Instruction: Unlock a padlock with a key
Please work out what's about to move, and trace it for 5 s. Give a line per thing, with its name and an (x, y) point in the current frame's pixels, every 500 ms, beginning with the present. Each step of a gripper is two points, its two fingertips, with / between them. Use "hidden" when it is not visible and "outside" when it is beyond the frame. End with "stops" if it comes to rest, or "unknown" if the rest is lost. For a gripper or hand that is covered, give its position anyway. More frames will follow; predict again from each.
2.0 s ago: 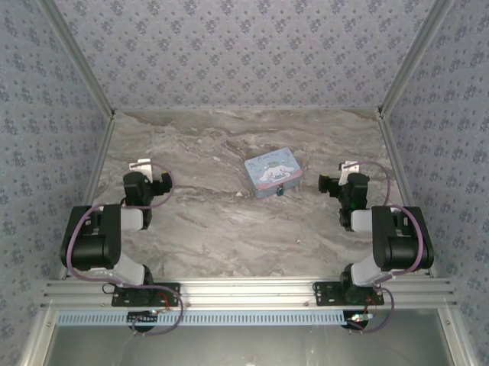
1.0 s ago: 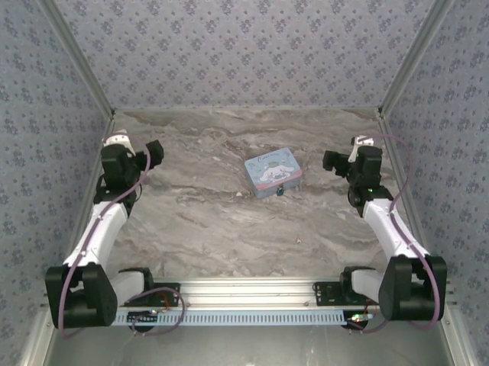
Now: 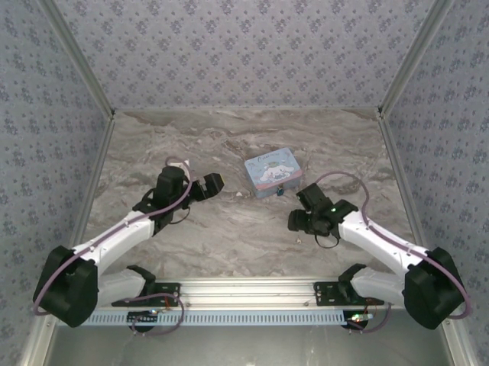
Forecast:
tiny silver key: (299, 241) (299, 241) (299, 241) hidden hidden hidden hidden hidden hidden (264, 181) (253, 178)
robot's left gripper: (201, 185)/(221, 177) (203, 183)/(223, 175) (205, 182)/(224, 174) (205, 182)/(225, 174) (205, 183)/(225, 175) (204, 183)/(224, 175) (204, 183)/(224, 175) (204, 182)/(224, 175) (202, 179)/(223, 172) (226, 148)/(235, 154) (245, 157)/(249, 163)
robot's right gripper: (293, 222)/(312, 225) (298, 234)/(309, 237) (300, 236)/(307, 239) (298, 237)/(304, 239) (298, 238)/(303, 240) (297, 238)/(302, 239) (295, 238)/(300, 240) (293, 239)/(296, 239) (291, 229)/(292, 230) (271, 185)/(272, 185) (253, 175)/(254, 175)

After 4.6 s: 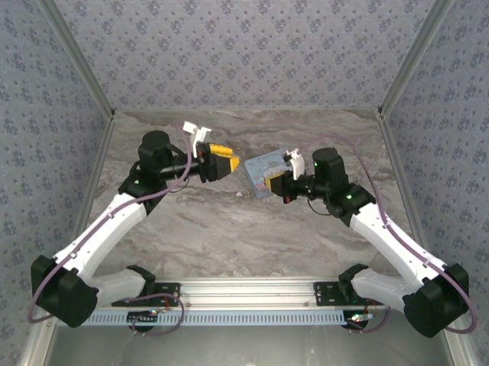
tiny silver key: (264, 181) (249, 176) (251, 172) (251, 170) (254, 162) (254, 162) (253, 163) (251, 163) (253, 164) (267, 167) hidden
robot's left gripper: (232, 151)/(238, 158) (248, 160)/(251, 165) (251, 165)/(252, 167) (251, 164)/(251, 164) (251, 158)/(251, 158) (251, 157)/(251, 157) (251, 157)/(251, 157) (251, 157)/(251, 157) (251, 156)/(251, 156) (232, 143)/(247, 151) (225, 170)/(247, 165)
robot's right gripper: (266, 179)/(266, 179) (251, 174)/(252, 173) (250, 171)/(250, 170) (252, 170)/(254, 167) (260, 166)/(265, 158) (252, 170)/(256, 163) (251, 169)/(253, 164) (249, 168)/(250, 166) (250, 165)/(251, 165) (265, 165)/(265, 165) (287, 180)/(287, 180)

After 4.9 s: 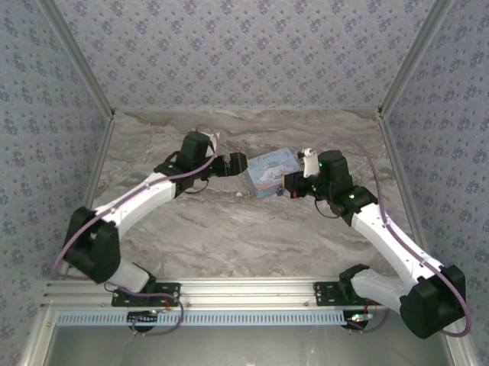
light blue cartoon tin box: (273, 173) (273, 173) (273, 173) (262, 174) (247, 173) (236, 172) stops
small blue padlock: (280, 191) (280, 191) (280, 191) (267, 192) (246, 192) (233, 191) stops
robot's left gripper: (223, 162)/(245, 159) (239, 176)/(259, 167) (248, 184)/(266, 176) (242, 186)/(257, 178) (215, 184)/(230, 176) (200, 175)/(217, 168) (194, 173)/(211, 171) (205, 186)/(219, 187) (221, 190)/(233, 193) stops
robot's right gripper: (283, 176)/(283, 176) (295, 188)/(296, 188) (301, 188)/(301, 188) (302, 190)/(302, 190) (301, 192)/(301, 192) (295, 192)/(295, 192) (264, 180)/(265, 180) (251, 170)/(251, 170) stops

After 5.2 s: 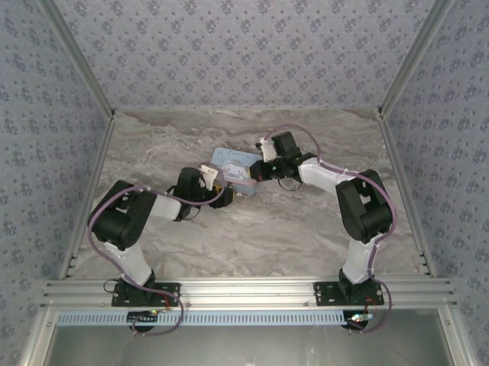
light blue cartoon tin box: (235, 172) (237, 171) (238, 170) (239, 169) (239, 170) (239, 171) (241, 172) (245, 174) stops
robot's left gripper: (224, 188)/(235, 191) (229, 186)/(238, 190) (230, 186)/(237, 188) (230, 185)/(238, 188) (233, 188)/(238, 189) (234, 191)/(239, 191) (237, 192)/(242, 191) (246, 193)/(250, 192) stops
robot's right gripper: (249, 172)/(249, 172) (248, 172)/(249, 172) (248, 172)/(248, 172) (247, 173)/(248, 173) (251, 174)/(251, 174) (263, 190)/(263, 190) (259, 208)/(259, 208) (258, 209)/(258, 209) (258, 203)/(258, 203) (256, 201)/(257, 201) (255, 197)/(255, 197)

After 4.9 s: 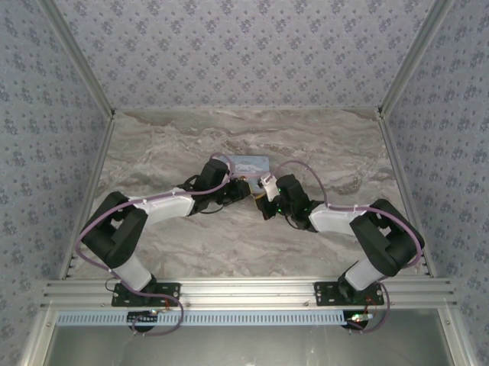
tiny silver key: (254, 194) (254, 192) (253, 190) (252, 188) stops
robot's right gripper: (255, 198)/(256, 197) (254, 196)/(254, 196) (253, 194)/(253, 193) (252, 191)/(252, 190) stops

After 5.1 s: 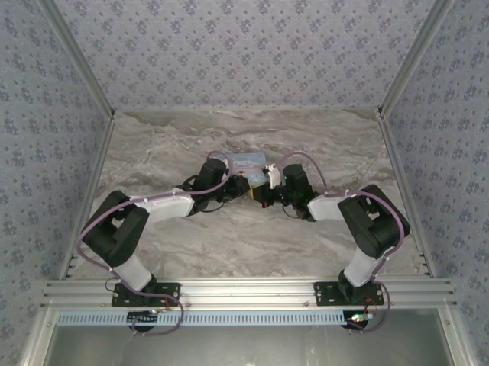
tiny silver key: (249, 189) (251, 194) (254, 198) (251, 198) (248, 197) (249, 197) (250, 197) (250, 197) (250, 197) (250, 197) (244, 199)
robot's left gripper: (246, 186)/(250, 184) (249, 194)/(255, 191) (242, 196)/(254, 189) (230, 200)/(241, 192) (239, 200)/(245, 193) (241, 199)/(246, 192) (243, 199)/(247, 194) (247, 195)/(250, 191) (247, 193)/(248, 192) (247, 194)/(248, 194) (243, 195)/(243, 195)
robot's right gripper: (249, 188)/(250, 188) (254, 196)/(254, 196) (256, 200)/(256, 200) (251, 202)/(251, 202) (248, 200)/(248, 200) (248, 200)/(248, 200) (247, 201)/(248, 201) (248, 201)/(248, 201) (248, 199)/(248, 199) (248, 196)/(255, 197) (244, 200)/(260, 190)

